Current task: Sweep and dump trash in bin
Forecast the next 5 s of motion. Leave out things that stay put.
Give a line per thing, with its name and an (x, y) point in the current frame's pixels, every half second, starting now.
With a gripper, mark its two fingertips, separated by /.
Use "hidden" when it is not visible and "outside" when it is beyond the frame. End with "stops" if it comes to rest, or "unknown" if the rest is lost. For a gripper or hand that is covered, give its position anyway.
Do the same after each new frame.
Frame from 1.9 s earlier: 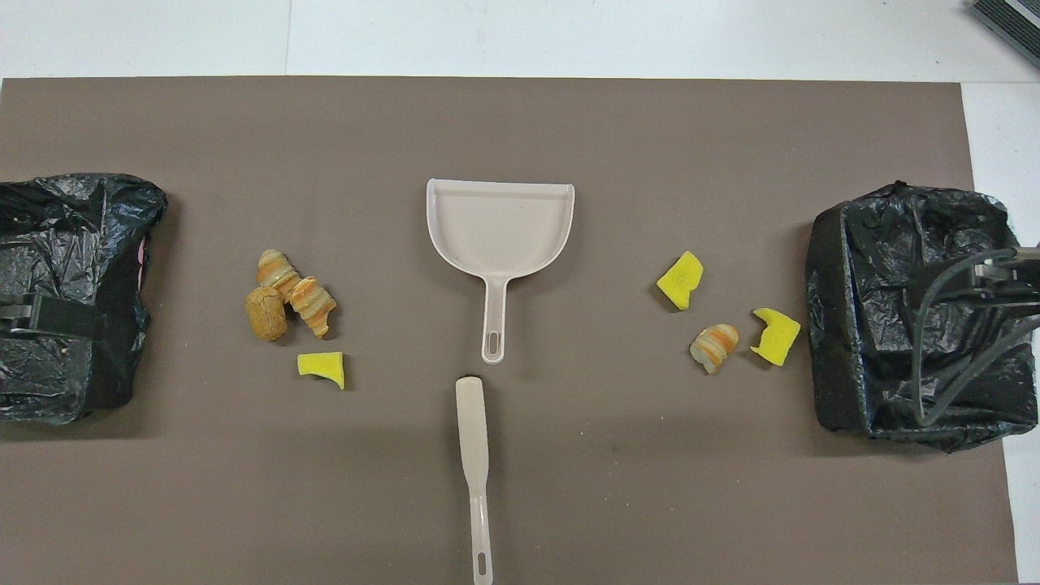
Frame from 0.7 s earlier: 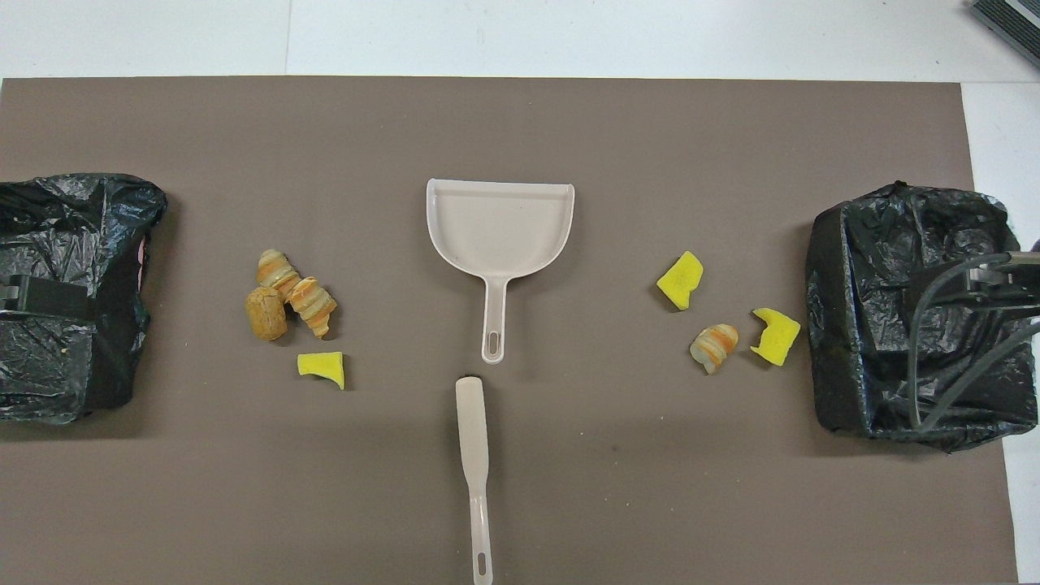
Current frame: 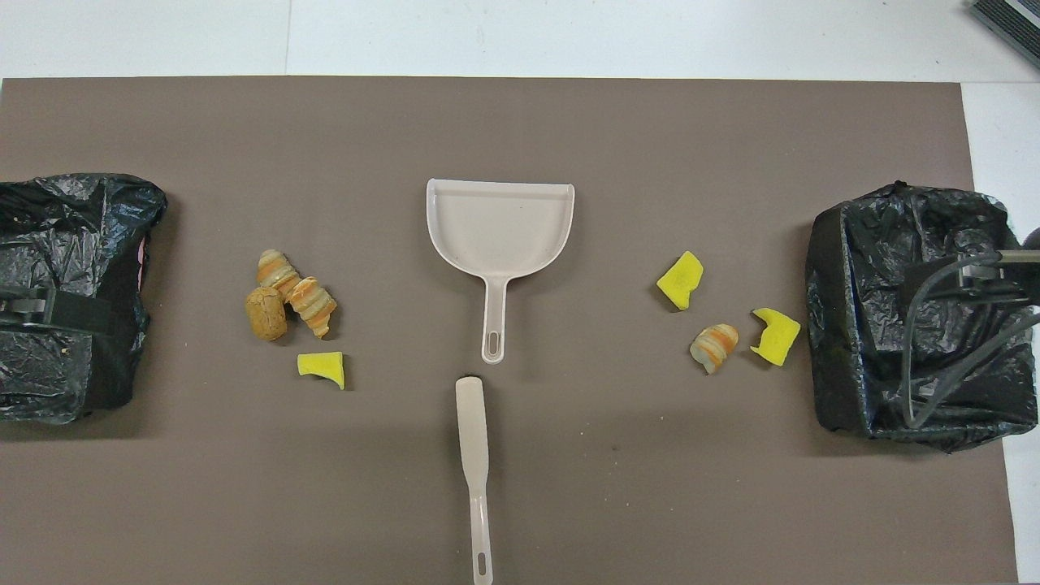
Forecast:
beige dustpan: (499, 252) (499, 252) (499, 252) (499, 252) (499, 252) (499, 252) (499, 252) (504, 252) (510, 252) (544, 236) (566, 229)
beige hand brush: (474, 479) (474, 479) (474, 479) (474, 479) (474, 479) (476, 481) (381, 486) (308, 447) (237, 406) (187, 331) (183, 303)
robot's left gripper: (160, 361)/(66, 354) (317, 389)/(234, 392) (458, 437)/(388, 444) (512, 509)/(450, 511) (494, 509)/(455, 511) (457, 516)/(440, 517) (361, 528)/(341, 528) (284, 489)/(263, 491) (203, 405)/(182, 407) (147, 325)/(127, 327) (203, 350)/(185, 350)
robot's right gripper: (964, 278)/(879, 275) (911, 246)/(836, 246) (796, 243)/(726, 244) (690, 265)/(623, 260) (597, 265)/(541, 253) (522, 285)/(475, 273) (514, 299)/(472, 288) (508, 323)/(469, 314) (522, 328)/(501, 327) (599, 303)/(578, 310) (643, 282)/(628, 297)

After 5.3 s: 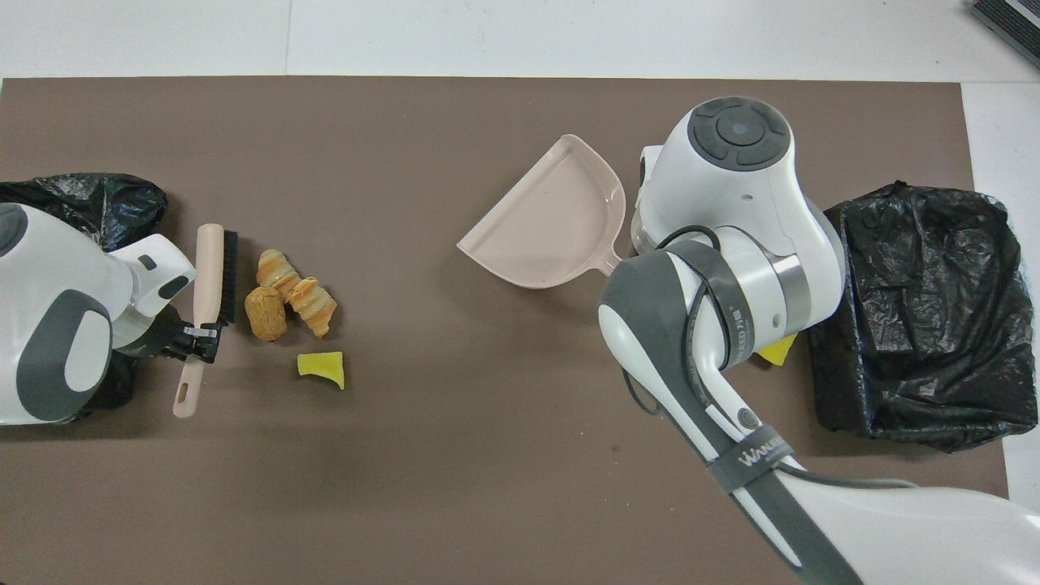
beige dustpan: (570, 231) (579, 298) (577, 331) (573, 333) (559, 326) (555, 323) (555, 319) (562, 312) (581, 318) (580, 327) (573, 325)
beige hand brush: (205, 315) (237, 338) (265, 339) (289, 342) (382, 364) (432, 374) (443, 376) (304, 391) (277, 443) (349, 432) (443, 428)
striped toy croissant: (279, 273) (284, 273) (306, 270) (328, 272) (421, 292) (479, 302) (518, 308) (526, 303) (545, 312) (544, 322) (537, 320)
striped toy croissant: (312, 304) (318, 304) (339, 304) (362, 305) (447, 332) (504, 347) (543, 357) (551, 350) (574, 355) stops
brown toy nugget: (266, 314) (279, 314) (303, 310) (326, 311) (414, 332) (469, 344) (503, 350) (509, 342) (532, 354) (533, 366) (528, 364)
yellow and green sponge piece: (322, 367) (322, 367) (322, 367) (322, 367) hidden hidden (322, 367) (322, 367) (323, 367) (373, 362) (464, 361)
robot's left gripper: (217, 361)/(199, 362) (243, 371)/(226, 373) (272, 367)/(255, 369) (316, 374)/(299, 375) (390, 395)/(373, 396) (460, 415)/(444, 415) (440, 422)/(423, 423) (300, 429)/(281, 435) (298, 475)/(281, 483) (366, 454)/(349, 458) (465, 461)/(449, 462)
robot's right gripper: (657, 284)/(646, 302) (666, 315)/(660, 335) (659, 320)/(659, 341) (644, 316)/(643, 337) (635, 313)/(634, 334) (632, 311)/(631, 331) (632, 311)/(630, 331) (647, 300)/(646, 320) (665, 300)/(668, 320) (656, 301)/(659, 322) (650, 300)/(652, 321)

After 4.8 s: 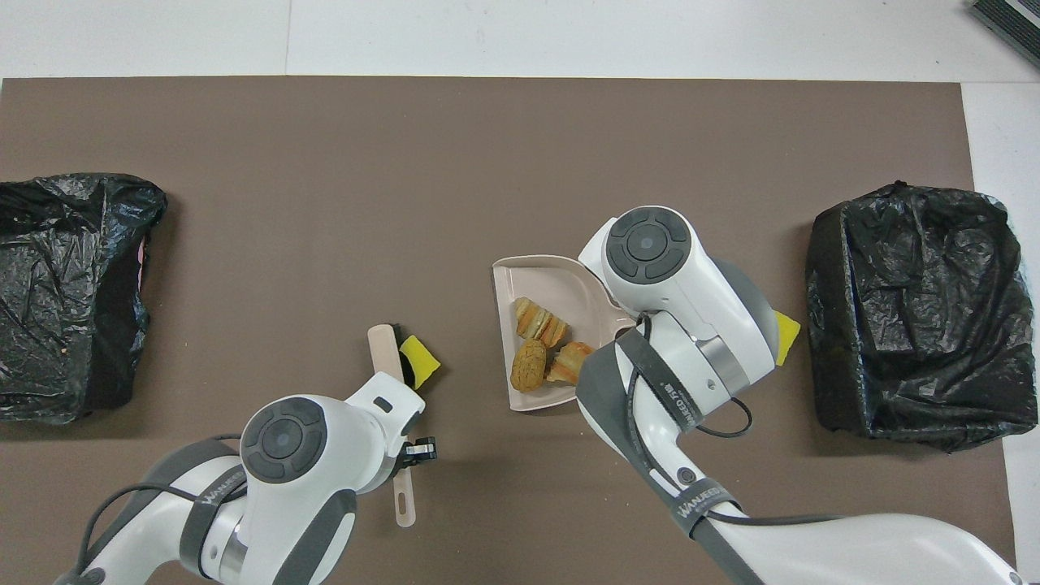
beige dustpan: (575, 327) (570, 323) (570, 322) (565, 311) (565, 286) (605, 249) (688, 252) (878, 290) (978, 324) (1029, 329) (1038, 316)
beige hand brush: (395, 422) (495, 434) (507, 425) (474, 399) (418, 392) (429, 434) (481, 471) (489, 479) stops
striped toy croissant: (540, 322) (535, 318) (536, 316) (531, 304) (533, 278) (571, 242) (652, 245) (843, 280) (944, 316) (998, 322) (969, 308)
striped toy croissant: (570, 364) (570, 356) (570, 353) (562, 344) (558, 321) (593, 289) (679, 294) (867, 332) (971, 366) (1023, 373) (994, 356)
brown toy nugget: (528, 366) (528, 362) (536, 360) (527, 349) (520, 322) (554, 287) (640, 294) (833, 335) (933, 370) (982, 375) (944, 367)
yellow and green sponge piece: (419, 359) (511, 364) hidden (494, 336) (495, 315) (527, 279) (610, 286) (799, 321) (898, 354) (948, 357) (927, 333)
robot's left gripper: (410, 452)/(393, 454) (505, 467)/(489, 468) (526, 448)/(509, 450) (482, 413)/(465, 418) (406, 428)/(387, 433) (453, 474)/(435, 477) (497, 507)/(480, 509) (497, 511)/(480, 513) (500, 476)/(445, 486) (427, 372)/(363, 392) (313, 346)/(244, 355)
robot's right gripper: (653, 301)/(655, 322) (648, 299)/(650, 319) (647, 298)/(648, 319) (640, 295)/(640, 315) (646, 277)/(643, 297) (707, 251)/(704, 272) (819, 259)/(819, 282) (974, 287)/(977, 311) outside outside outside

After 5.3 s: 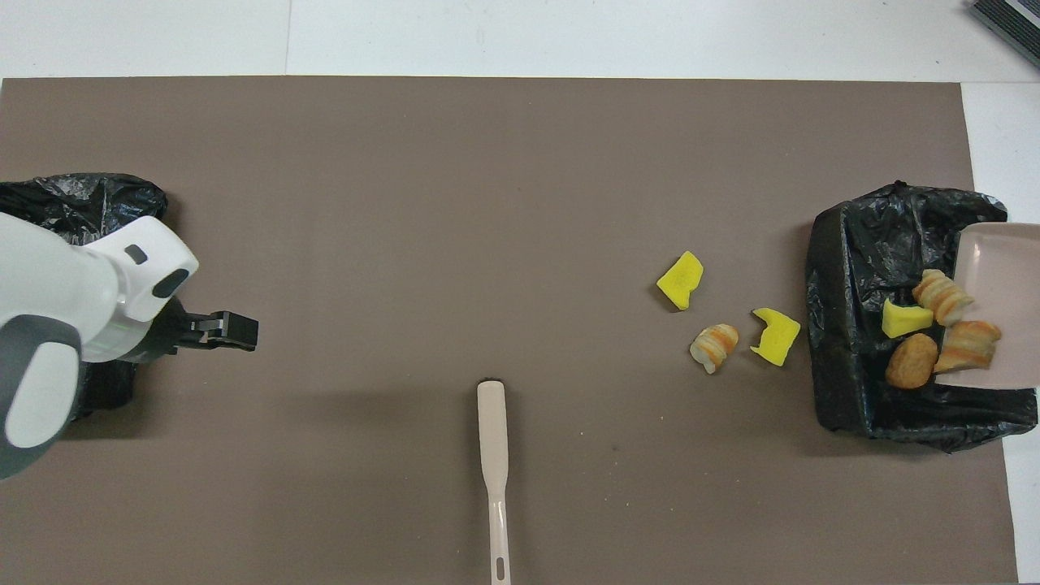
beige dustpan: (1038, 307) (1038, 295) (1024, 291) (965, 283) (890, 249) (787, 217) (681, 204) (542, 202) (515, 207) (501, 210) (501, 210)
striped toy croissant: (942, 297) (933, 306) (928, 315) hidden (928, 315) hidden hidden (928, 315) stops
striped toy croissant: (967, 345) (933, 363) (925, 375) (925, 375) (925, 375) hidden hidden (925, 375) stops
brown toy nugget: (912, 361) (889, 378) (887, 380) (887, 380) (887, 380) hidden hidden (887, 380) stops
robot's left gripper: (248, 338)/(174, 342) (145, 306)/(59, 313) (138, 306)/(50, 313) (128, 309)/(37, 316) (114, 318)/(22, 326) (93, 319)/outside (73, 326)/outside (71, 326)/outside (67, 326)/outside (68, 326)/outside (67, 310)/outside
robot's right gripper: outside outside outside outside (1009, 297)/(991, 316) (826, 285)/(801, 293) (643, 269)/(620, 271) (531, 271)/(510, 271) (515, 268)/(486, 267) (538, 265)/(476, 264) (565, 317)/(497, 315)

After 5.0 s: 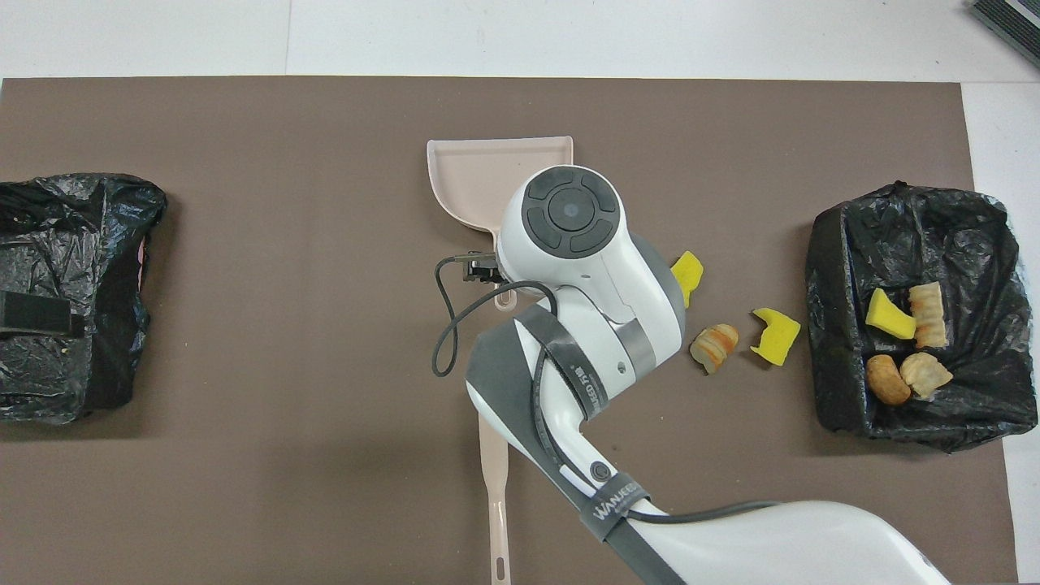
beige dustpan: (501, 210) (501, 210) (501, 210) (501, 210) (501, 210) (501, 210) (501, 210) (481, 197) (421, 222) (353, 260) (353, 284)
beige hand brush: (496, 479) (496, 479) (496, 479) (496, 479) (496, 479) (513, 482) (597, 487) (684, 475) (759, 446) (826, 412) (801, 397)
robot's left gripper: (67, 312)/outside (111, 261)/(18, 279) (265, 185)/(192, 213) (368, 172)/(301, 196) (492, 199)/(432, 217) (519, 235)/(462, 248) (514, 250)/(476, 257) (477, 250)/(457, 249) (373, 256)/(354, 243) (264, 290)/(257, 269) (272, 318)/(267, 298)
robot's right gripper: (564, 312)/(496, 310) (547, 415)/(478, 409) (526, 506)/(460, 502) (523, 530)/(474, 529) (503, 522)/(482, 521) (519, 520)/(502, 519) (604, 534)/(585, 531) (690, 512)/(671, 507) (773, 474)/(754, 468) (809, 451)/(790, 445) (781, 423)/(763, 419)

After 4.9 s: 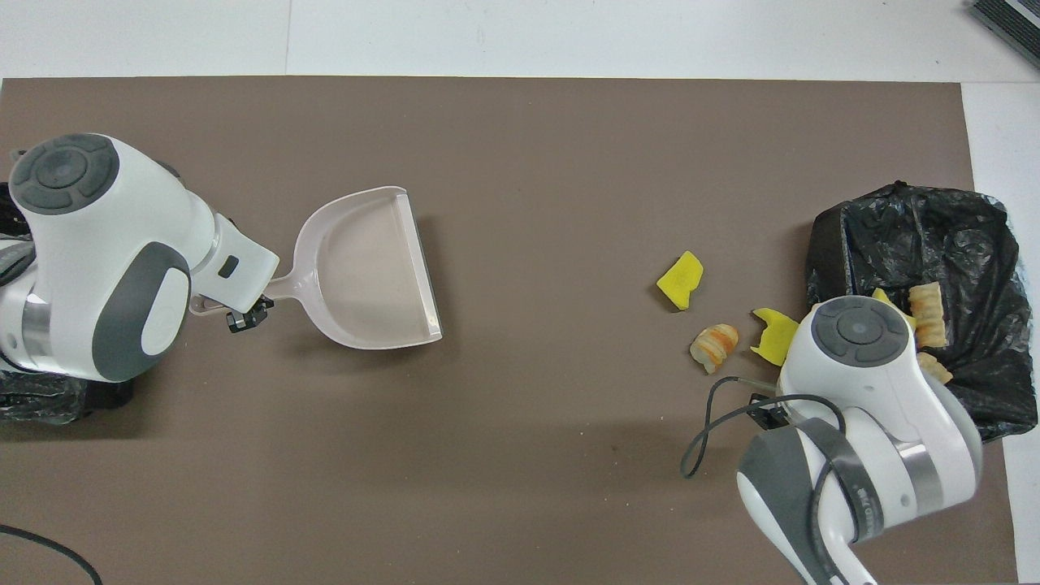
beige dustpan: (349, 275) (367, 320) (369, 322) (369, 322) (369, 322) (369, 322) (374, 324) (392, 328) (409, 328) (413, 334) (421, 348)
beige hand brush: (816, 401) (742, 379) (646, 373) (649, 373) (716, 366) (703, 364) (609, 371) (524, 383) (526, 377) (610, 357) (681, 345)
yellow sponge piece: (681, 280) (681, 280) (642, 266) (635, 263) (635, 263) (620, 262) (575, 259) (541, 258) stops
yellow sponge piece: (775, 336) (720, 325) (633, 324) (618, 323) (618, 323) (610, 324) (560, 326) (464, 333) (408, 345) (411, 350) (418, 364)
striped toy croissant: (713, 346) (691, 348) hidden (642, 364) (642, 364) (632, 368) (616, 374) hidden hidden hidden (582, 398)
robot's left gripper: (270, 311)/(265, 290) (281, 341)/(277, 321) (285, 346)/(281, 326) (285, 346)/(280, 326) (285, 347)/(280, 327) (285, 347)/(280, 328) (293, 356)/(286, 337) (319, 364)/(312, 345) (336, 364)/(328, 346) (343, 372)/(338, 352) (342, 376)/(337, 357)
robot's right gripper: (784, 427)/(766, 422) (741, 415)/(725, 413) (647, 414)/(630, 414) (672, 407)/(654, 407) (744, 395)/(727, 394) (687, 392)/(671, 393) (594, 410)/(578, 413) (492, 434)/(476, 435) (563, 407)/(546, 410) (654, 379)/(637, 381) (698, 367)/(681, 370)

